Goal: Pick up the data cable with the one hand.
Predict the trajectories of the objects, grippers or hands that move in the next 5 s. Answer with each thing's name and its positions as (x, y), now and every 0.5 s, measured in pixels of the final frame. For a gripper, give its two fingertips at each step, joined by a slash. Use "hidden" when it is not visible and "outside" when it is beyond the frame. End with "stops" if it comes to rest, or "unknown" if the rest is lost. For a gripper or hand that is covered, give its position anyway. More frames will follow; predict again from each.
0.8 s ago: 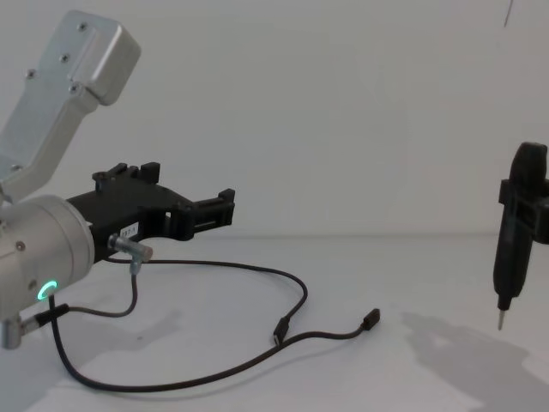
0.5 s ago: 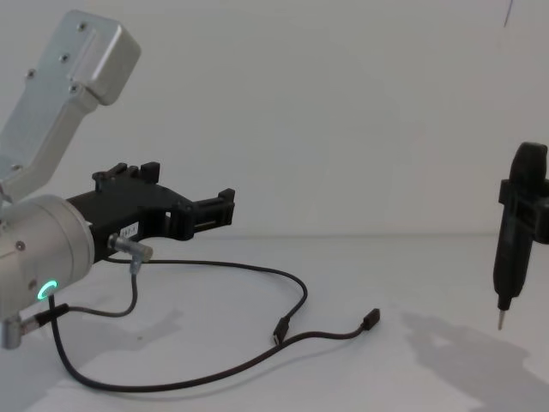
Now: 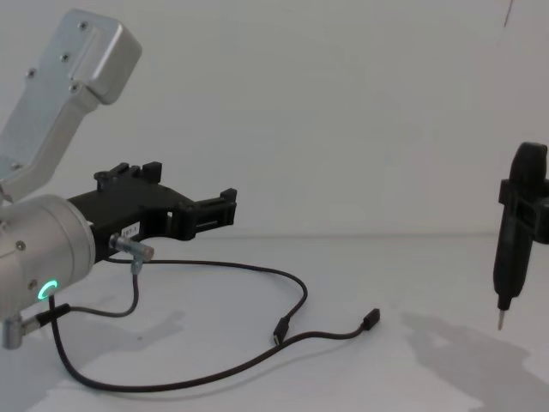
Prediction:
black data cable: (196, 327) (196, 327) (196, 327) (196, 327) (197, 328) (197, 327) (201, 323) (209, 312) (216, 299) (217, 294) (216, 291)
black electric screwdriver: (518, 227) (518, 227) (518, 227) (518, 227) (518, 227) (518, 227) (518, 227) (518, 226) (511, 211) (485, 171) (460, 140)
left gripper: (154, 171)/(230, 203) (182, 210)/(255, 241) (211, 253)/(281, 286) (231, 293)/(299, 332) (252, 317)/(308, 353) (283, 333)/(315, 354) (305, 332)/(320, 342) (316, 306)/(325, 311) (314, 265)/(324, 271) (313, 252)/(323, 258) (313, 247)/(323, 253)
right gripper: (505, 192)/(538, 190) (505, 192)/(538, 190) (505, 192)/(538, 190) (505, 192)/(538, 190) (505, 192)/(538, 190) (505, 192)/(538, 190) (505, 192)/(538, 190) (505, 192)/(538, 189) (499, 176)/(533, 175) (476, 136)/(510, 138) (453, 103)/(487, 107)

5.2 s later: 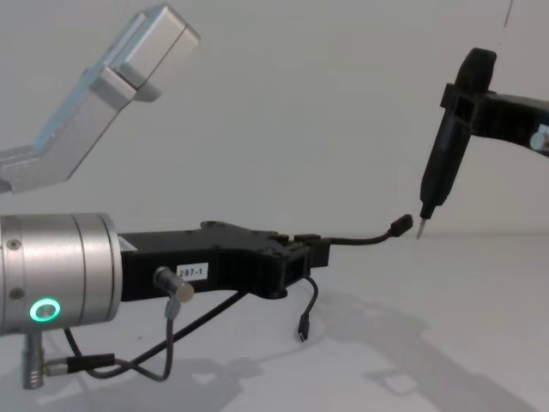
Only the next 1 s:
black electric screwdriver: (455, 133) (452, 111) (445, 118)
right gripper: (448, 96)/(481, 100) (447, 73)/(479, 79) (441, 79)/(475, 82)

